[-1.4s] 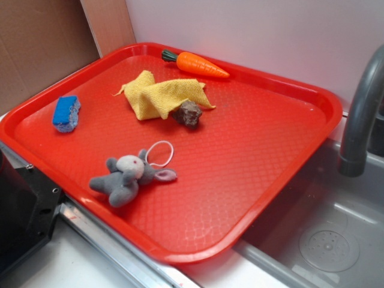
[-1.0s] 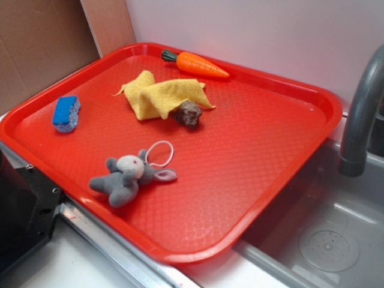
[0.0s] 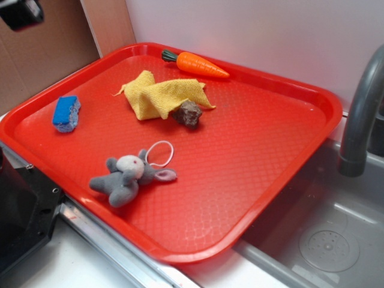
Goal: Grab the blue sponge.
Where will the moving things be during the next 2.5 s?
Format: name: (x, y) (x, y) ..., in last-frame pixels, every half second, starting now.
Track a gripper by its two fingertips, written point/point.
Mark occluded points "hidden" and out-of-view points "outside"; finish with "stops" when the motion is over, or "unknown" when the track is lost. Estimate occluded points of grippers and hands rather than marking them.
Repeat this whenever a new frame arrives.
robot's right gripper: outside/(34, 24) (3, 81)/(51, 66) (39, 110)/(81, 98) (55, 126)/(95, 116) (66, 120)/(94, 113) (67, 109)/(94, 106)

